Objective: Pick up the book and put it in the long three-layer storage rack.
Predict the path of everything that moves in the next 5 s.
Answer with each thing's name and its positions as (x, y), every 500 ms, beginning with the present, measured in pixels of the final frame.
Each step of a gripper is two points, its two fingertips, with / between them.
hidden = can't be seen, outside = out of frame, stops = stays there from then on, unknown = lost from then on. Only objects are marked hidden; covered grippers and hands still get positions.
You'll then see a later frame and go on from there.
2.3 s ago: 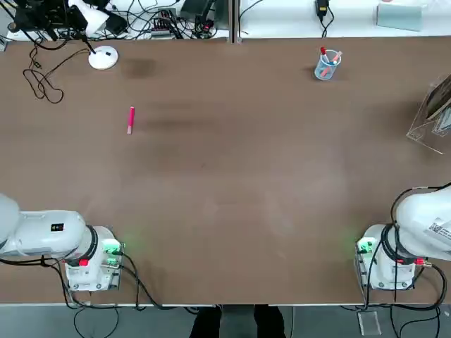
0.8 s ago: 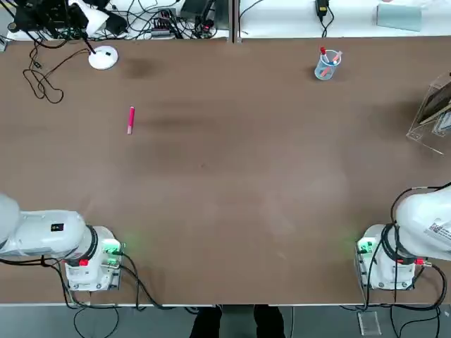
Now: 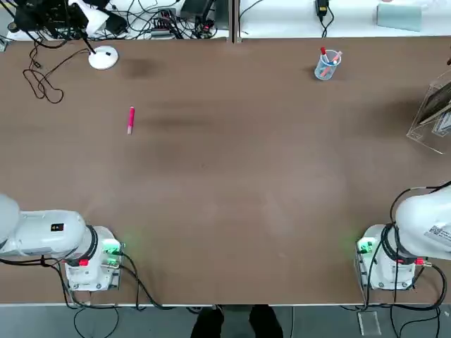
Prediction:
left gripper: (56, 39)/(86, 37) (56, 39)/(86, 37) (56, 39)/(86, 37) (56, 39)/(86, 37) (56, 39)/(86, 37) (55, 39)/(85, 36) (50, 37)/(81, 34) (44, 35)/(76, 32) (41, 33)/(73, 30) stops
right gripper: (447, 64)/(450, 67) (441, 54)/(450, 56) (433, 48)/(448, 50) (425, 43)/(446, 44) (418, 38)/(443, 39) (409, 35)/(434, 34) (392, 29)/(417, 27) (378, 21)/(406, 19) (384, 17)/(414, 14) (392, 17)/(424, 14) (399, 17)/(432, 13)

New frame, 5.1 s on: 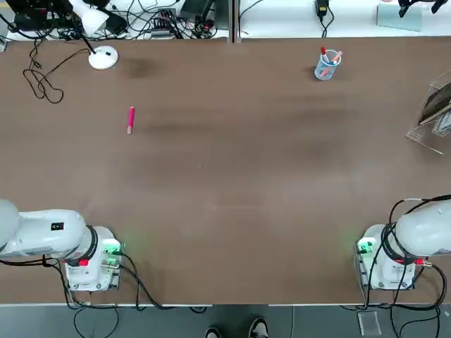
right gripper: (401, 17)/(433, 13) (401, 23)/(432, 18) (402, 26)/(433, 21) (404, 25)/(435, 20) (403, 26)/(434, 20) (404, 24)/(436, 18) (403, 21)/(436, 17) (400, 20)/(433, 16) (397, 20)/(431, 16) stops

